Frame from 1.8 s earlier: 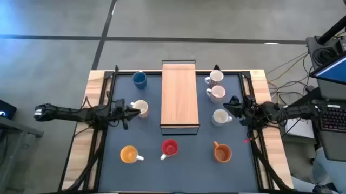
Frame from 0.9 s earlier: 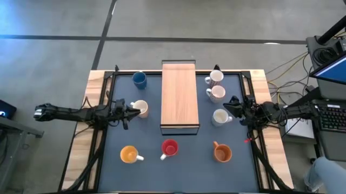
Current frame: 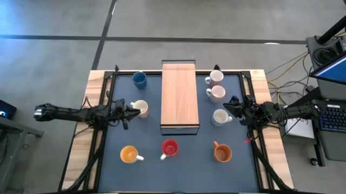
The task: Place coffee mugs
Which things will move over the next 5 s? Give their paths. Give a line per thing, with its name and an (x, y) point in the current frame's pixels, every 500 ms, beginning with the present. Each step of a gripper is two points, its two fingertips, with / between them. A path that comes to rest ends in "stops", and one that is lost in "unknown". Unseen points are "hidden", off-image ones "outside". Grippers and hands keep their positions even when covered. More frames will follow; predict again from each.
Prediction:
robot's left gripper: (141, 111)/(141, 112) (141, 111)/(141, 112) (141, 111)/(141, 112) (141, 111)/(141, 112) (140, 108)/(140, 109) (134, 94)/(134, 95) (133, 88)/(134, 89) (139, 85)/(140, 86) (137, 82)/(138, 83) (141, 79)/(144, 82) (144, 82)/(146, 84)

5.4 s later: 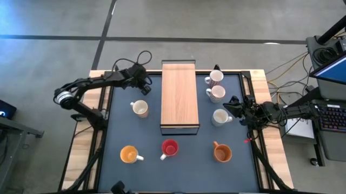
blue mug: hidden hidden hidden (160, 80) (162, 82) (163, 82) (165, 79) (166, 76) (167, 74) stops
robot's left gripper: (145, 82)/(145, 82) (149, 77)/(149, 77) (156, 79)/(156, 79) (161, 86)/(161, 86) (163, 89)/(163, 89) (163, 89)/(163, 90) (166, 85)/(166, 85) (168, 81)/(168, 82) (168, 78)/(168, 78) (170, 77)/(170, 79) (172, 75)/(172, 78)

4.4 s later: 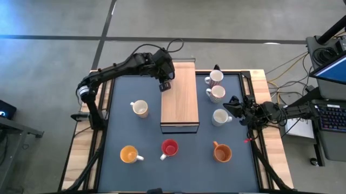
blue mug: (168, 73) (168, 73) (169, 73) (169, 72) (170, 68) (169, 65) (168, 62) (168, 63) (168, 64) (168, 62) (169, 61)
robot's left gripper: (169, 77)/(170, 78) (172, 75)/(172, 78) (169, 73)/(170, 77) (168, 75)/(168, 78) (170, 74)/(170, 75) (169, 69)/(169, 69) (168, 68)/(168, 68) (169, 67)/(169, 67) (171, 66)/(171, 67) (172, 65)/(172, 67) (172, 64)/(173, 65)

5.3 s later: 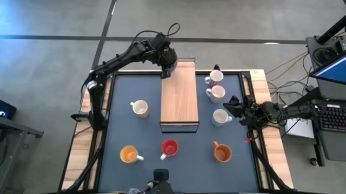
cream mug: (141, 109) (141, 109) (141, 109) (141, 109) (141, 109) (141, 109) (141, 109) (144, 105) (147, 102) (150, 98) hidden
robot's left gripper: (173, 65)/(173, 66) (173, 65)/(173, 66) (173, 67)/(173, 68) (172, 65)/(173, 68) (165, 65)/(166, 68) (148, 89)/(149, 92) (142, 110)/(142, 113) (142, 110)/(142, 114) (143, 113)/(143, 114) (150, 102)/(150, 102) (155, 97)/(155, 97)

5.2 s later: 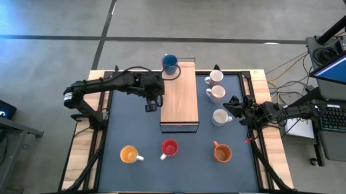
robot's left gripper: (158, 94)/(158, 94) (163, 89)/(163, 89) (168, 86)/(168, 87) (169, 84)/(169, 85) (170, 81)/(170, 83) (170, 81)/(170, 84) (164, 78)/(164, 82) (147, 85)/(147, 89) (139, 96)/(140, 99) stops
robot's right gripper: (223, 106)/(222, 105) (223, 106)/(222, 105) (223, 106)/(222, 105) (223, 106)/(222, 105) (223, 106)/(222, 105) (223, 106)/(222, 105) (223, 106)/(222, 105) (223, 106)/(222, 105) (224, 103)/(223, 102) (228, 92)/(228, 92) (230, 89)/(230, 88)

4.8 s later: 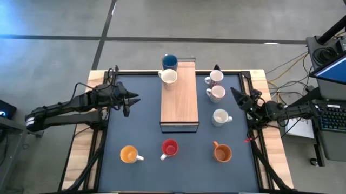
robot's right gripper: (230, 89)/(230, 88) (224, 89)/(224, 88) (223, 97)/(225, 96) (220, 114)/(223, 111) (217, 120)/(219, 117) (216, 125)/(218, 122) (216, 125)/(216, 124) (216, 121)/(216, 121) (209, 103)/(209, 103) (201, 89)/(201, 89) (197, 81)/(197, 81)

